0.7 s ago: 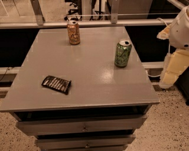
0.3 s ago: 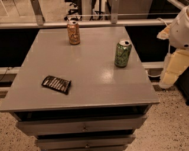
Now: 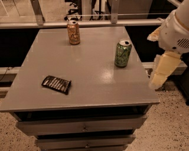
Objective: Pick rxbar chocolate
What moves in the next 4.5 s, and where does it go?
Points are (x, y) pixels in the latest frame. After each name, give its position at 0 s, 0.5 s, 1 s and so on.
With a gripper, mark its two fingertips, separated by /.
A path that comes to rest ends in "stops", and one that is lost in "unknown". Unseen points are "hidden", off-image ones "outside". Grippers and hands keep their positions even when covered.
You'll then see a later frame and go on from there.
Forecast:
black rxbar chocolate bar: (56, 85) (56, 85) (56, 85) (56, 85) (56, 85) (56, 85) (56, 85) (56, 85) (57, 81) (60, 69)
robot gripper: (154, 88)/(148, 38) (121, 92)/(118, 46) (110, 94)/(107, 48) (87, 96)/(90, 54) (73, 98)/(79, 59) (62, 101)/(71, 62) (58, 96)/(64, 70) (57, 91)/(60, 78) (58, 87)/(61, 74) (62, 75)/(64, 63)

